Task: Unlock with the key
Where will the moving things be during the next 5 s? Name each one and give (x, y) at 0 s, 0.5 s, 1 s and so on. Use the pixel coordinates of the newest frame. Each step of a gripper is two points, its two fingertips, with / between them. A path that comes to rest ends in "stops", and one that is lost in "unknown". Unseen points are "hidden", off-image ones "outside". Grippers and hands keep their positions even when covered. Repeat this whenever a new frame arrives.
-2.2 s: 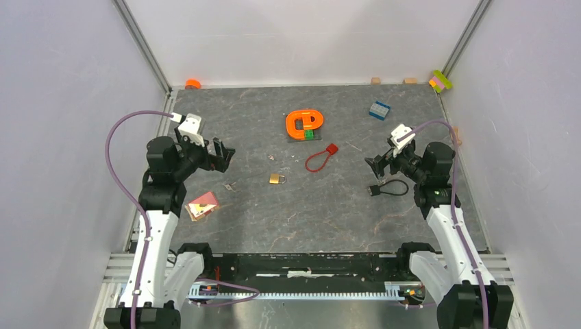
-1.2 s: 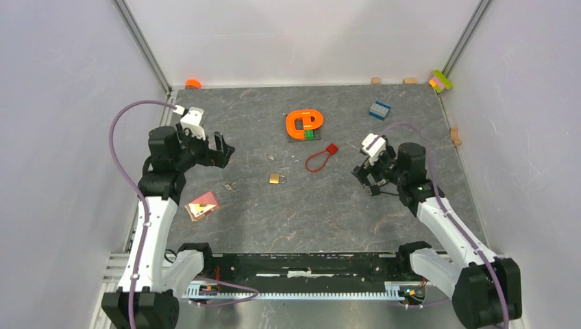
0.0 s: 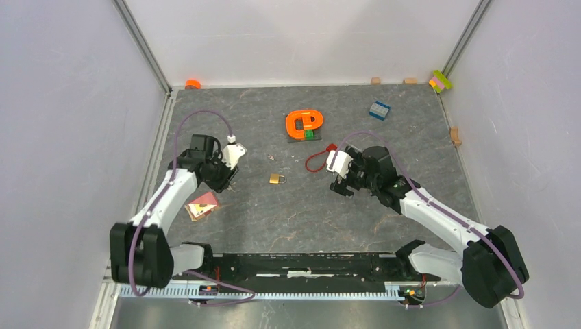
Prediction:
robot's left gripper: (220, 180)/(227, 186) (223, 187)/(228, 193) (227, 188)/(229, 191) (230, 183)/(230, 183) (230, 176)/(234, 181) (228, 179)/(236, 189) (233, 182)/(236, 187) (234, 185)/(238, 189) (232, 185)/(237, 187) (234, 185)/(235, 185) (238, 185)/(238, 185)

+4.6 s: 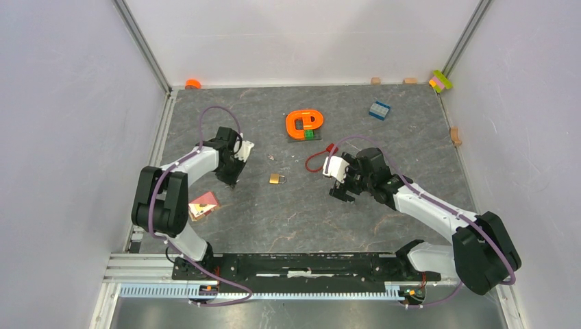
small silver key: (231, 186) hidden (274, 171) (279, 167) (280, 166) (280, 165) (281, 166) (283, 168) (286, 170) (302, 186) (302, 187)
robot's left gripper: (234, 185)/(234, 185) (243, 184)/(243, 184) (269, 172)/(269, 172) (281, 161)/(281, 161) (283, 159)/(283, 159) (283, 158)/(283, 158) (283, 159)/(283, 159) (281, 161)/(281, 161) (276, 165)/(276, 166) (284, 172)/(286, 179) (296, 173)/(297, 187)
robot's right gripper: (337, 192)/(345, 168) (335, 193)/(343, 169) (309, 178)/(312, 154) (290, 183)/(291, 164) (285, 173)/(288, 159) (281, 169)/(283, 161) (281, 164)/(282, 163) (287, 165)/(287, 165) (297, 175)/(297, 175) (301, 182)/(301, 182) (299, 189)/(299, 189)

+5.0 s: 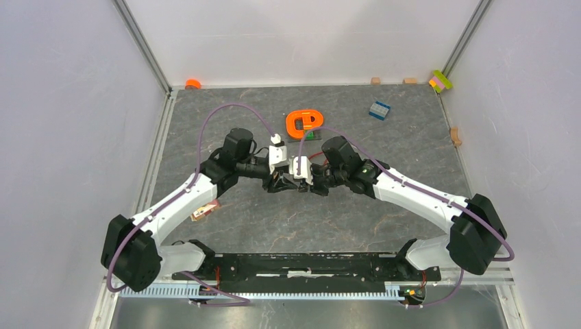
small silver key: (302, 187) (302, 187) (302, 187) (302, 187) hidden hidden hidden hidden hidden hidden (283, 170)
red cable padlock: (321, 157) (321, 157) (321, 157) (321, 157) (321, 157) (321, 157) (321, 157) (321, 157) (321, 157) (321, 171) (321, 187)
robot's left gripper: (297, 173)/(297, 186) (299, 178)/(299, 186) (298, 179)/(299, 187) (298, 183)/(299, 187) (300, 187)/(300, 187) (299, 185)/(299, 185) (292, 178)/(292, 178) (281, 169)/(281, 169) stops
robot's right gripper: (299, 189)/(299, 189) (299, 190)/(299, 190) (299, 188)/(299, 188) (300, 188)/(300, 188) (301, 189)/(301, 189) (303, 187)/(303, 184) (312, 182)/(316, 165) (323, 158)/(335, 144) (329, 153)/(340, 143) (328, 152)/(334, 147) (320, 177)/(322, 166)

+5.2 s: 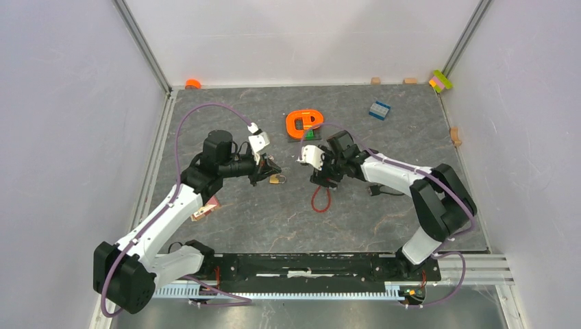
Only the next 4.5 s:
small silver key: (283, 170) (283, 170) (282, 170) (282, 170) (282, 170) (282, 170) (285, 173) (289, 176) (295, 177) (306, 177)
red cable padlock: (321, 194) (322, 194) (330, 190) (335, 188) (335, 188) (335, 188) (335, 179) (334, 167) (333, 174) (331, 175)
robot's left gripper: (281, 170)/(281, 170) (280, 168)/(280, 168) (280, 168)/(280, 168) (280, 168)/(280, 168) (280, 168)/(280, 168) (280, 168)/(280, 168) (280, 168)/(280, 168) (291, 169)/(291, 169) (299, 172)/(299, 172) (306, 173)/(306, 173)
robot's right gripper: (323, 184)/(327, 164) (324, 195)/(334, 177) (339, 189)/(349, 170) (327, 182)/(335, 163) (318, 188)/(325, 172) (320, 184)/(326, 172) (322, 178)/(325, 172) (321, 167)/(321, 158) (322, 179)/(321, 170) (320, 178)/(318, 169)

